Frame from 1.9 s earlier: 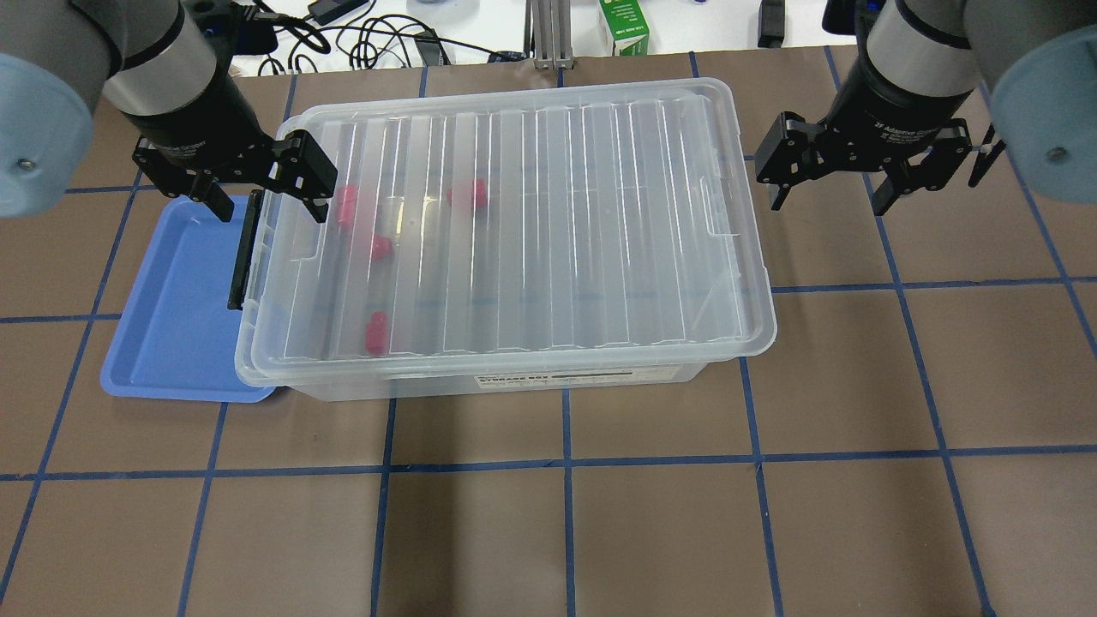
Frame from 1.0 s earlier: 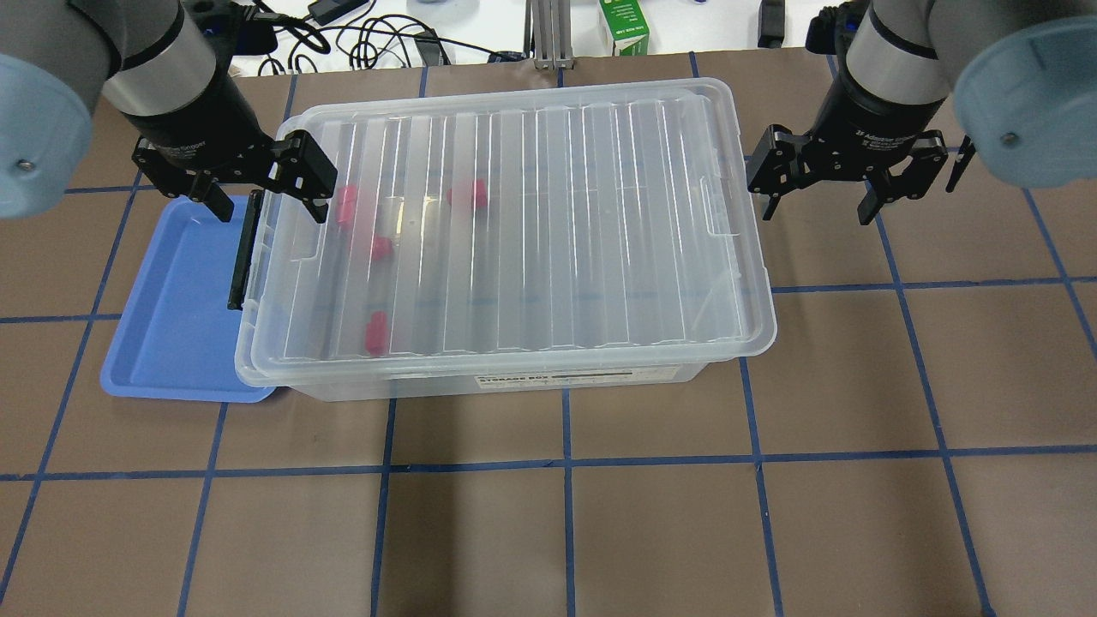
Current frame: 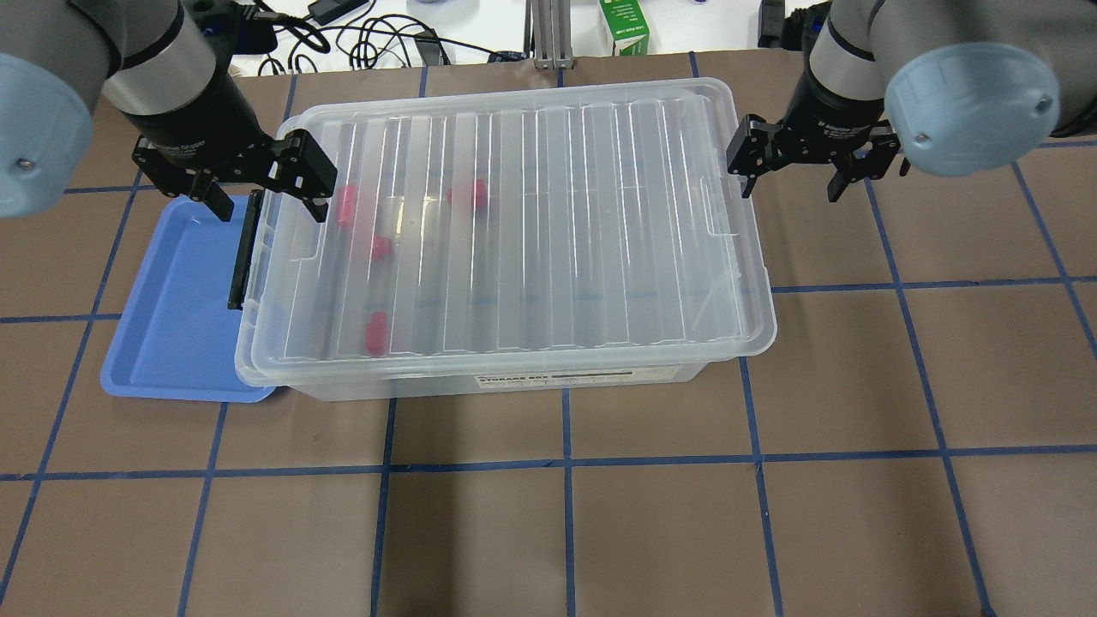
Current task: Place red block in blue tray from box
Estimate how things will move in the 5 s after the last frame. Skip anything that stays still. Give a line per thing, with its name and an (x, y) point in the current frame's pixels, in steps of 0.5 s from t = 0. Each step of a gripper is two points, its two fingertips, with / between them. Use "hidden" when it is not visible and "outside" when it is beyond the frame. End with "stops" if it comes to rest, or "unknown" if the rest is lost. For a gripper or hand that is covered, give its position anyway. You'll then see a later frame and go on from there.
clear plastic box lid: (507, 225) (507, 225) (509, 224) (534, 222) (560, 219) (592, 216) (623, 214) (639, 211) (666, 211) (682, 211) (683, 210)
robot's left gripper: (235, 215)/(321, 216) (236, 215)/(321, 216) (236, 215)/(322, 216) (236, 216)/(322, 216) (236, 216)/(322, 216) (236, 216)/(322, 216) (242, 219)/(327, 218) (252, 229)/(334, 229) (275, 249)/(352, 249) (304, 284)/(374, 284) (322, 305)/(388, 304)
robot's right gripper: (736, 193)/(811, 196) (732, 203)/(804, 206) (735, 206)/(807, 209) (745, 202)/(818, 204) (776, 197)/(850, 201) (813, 191)/(888, 197) (849, 188)/(925, 191) (875, 188)/(952, 189) (902, 190)/(978, 188) (912, 190)/(990, 186) (913, 188)/(991, 184)

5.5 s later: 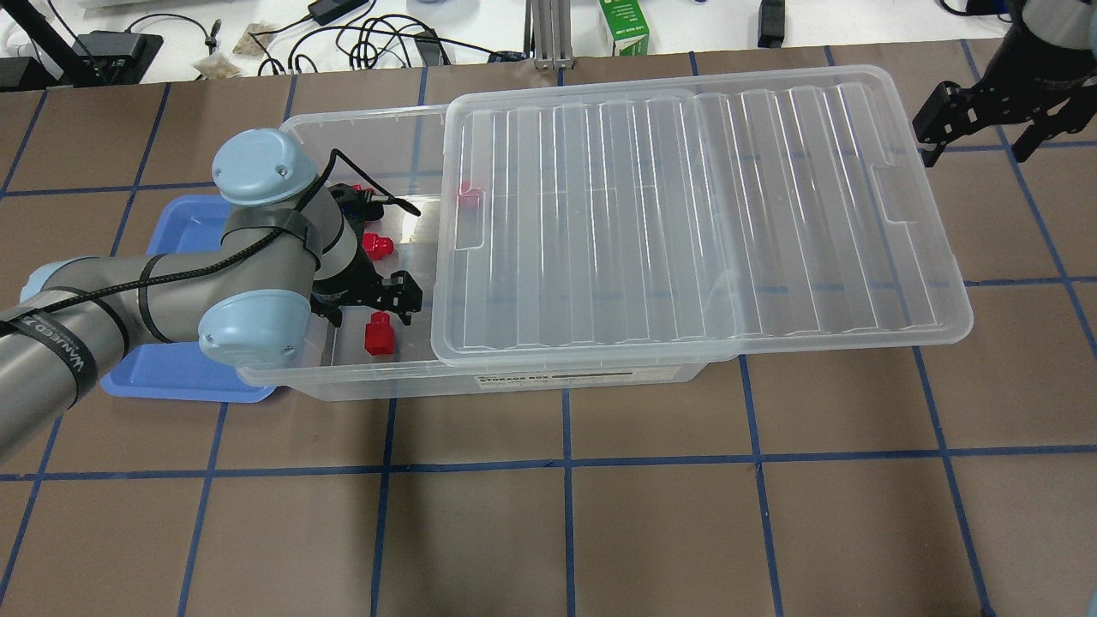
red block: (379, 334) (379, 334) (379, 334) (377, 329) (356, 295) (313, 251) (229, 225) (160, 240) (169, 265) (186, 282) (198, 294)
robot's left gripper: (345, 323)/(408, 321) (351, 334)/(412, 332) (359, 343)/(410, 341) (372, 337)/(394, 336) (353, 300)/(377, 298) (308, 253)/(334, 251) (214, 226)/(240, 226) (150, 242)/(172, 245) (162, 269)/(182, 272) (183, 293)/(203, 295) (177, 295)/(211, 299)
robot's right gripper: (935, 153)/(1021, 147) (883, 139)/(974, 127) (852, 144)/(942, 131) (852, 136)/(943, 124) (851, 139)/(942, 127) (852, 141)/(942, 129) (859, 134)/(950, 122) (906, 133)/(998, 126) (965, 137)/(1051, 127) (985, 169)/(1064, 161) (956, 204)/(1029, 197)

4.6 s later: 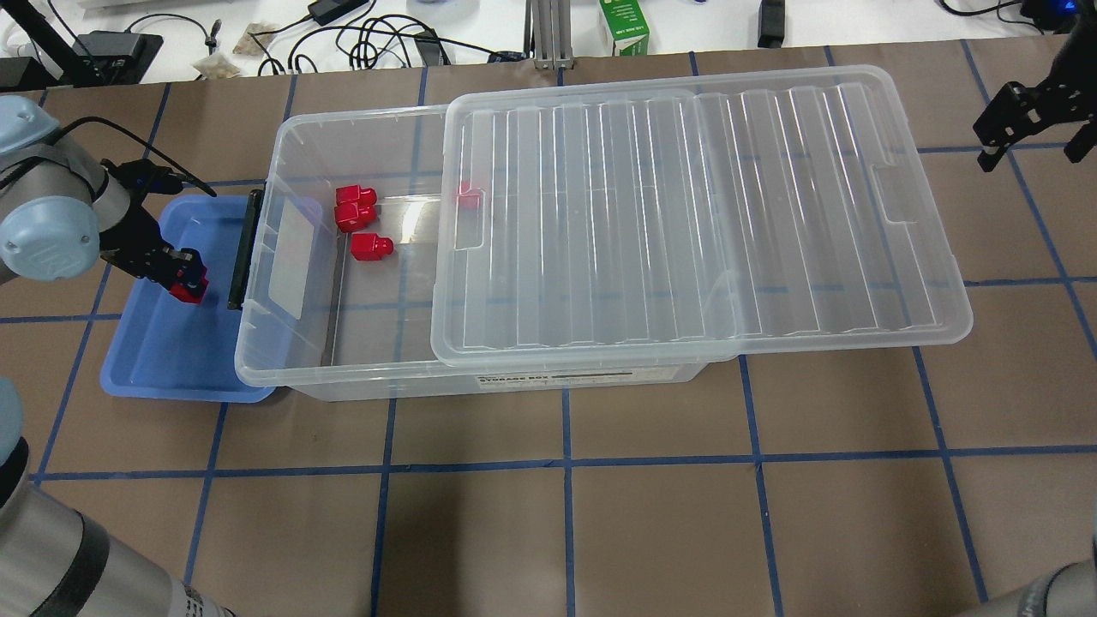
clear plastic box lid: (684, 209) (684, 209) (678, 209) (661, 210) (634, 214) (603, 218) (572, 220) (540, 221) (515, 224) (506, 225) (506, 225)
robot's left gripper: (185, 295)/(204, 297) (172, 293)/(210, 297) (139, 276)/(189, 282) (134, 234)/(193, 239) (183, 205)/(253, 211) (238, 200)/(318, 208) (265, 198)/(351, 203) (254, 201)/(340, 202) stops
robot's right gripper: (981, 175)/(1059, 167) (953, 206)/(1026, 199) (934, 206)/(1006, 197) (915, 207)/(986, 197) (878, 210)/(946, 198) (849, 214)/(917, 201) (813, 217)/(882, 205) (779, 219)/(848, 210) (756, 221)/(826, 214) (755, 222)/(824, 214) (772, 213)/(845, 206)

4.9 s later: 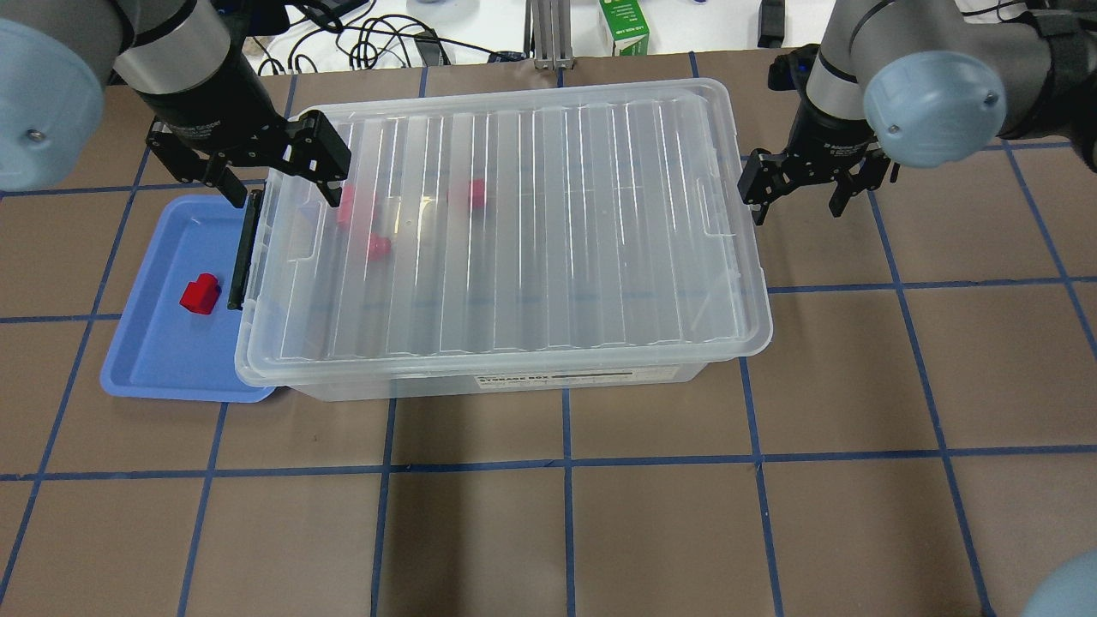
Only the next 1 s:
robot's right gripper: (761, 219)/(832, 211) (797, 192)/(878, 185) (806, 179)/(893, 170)

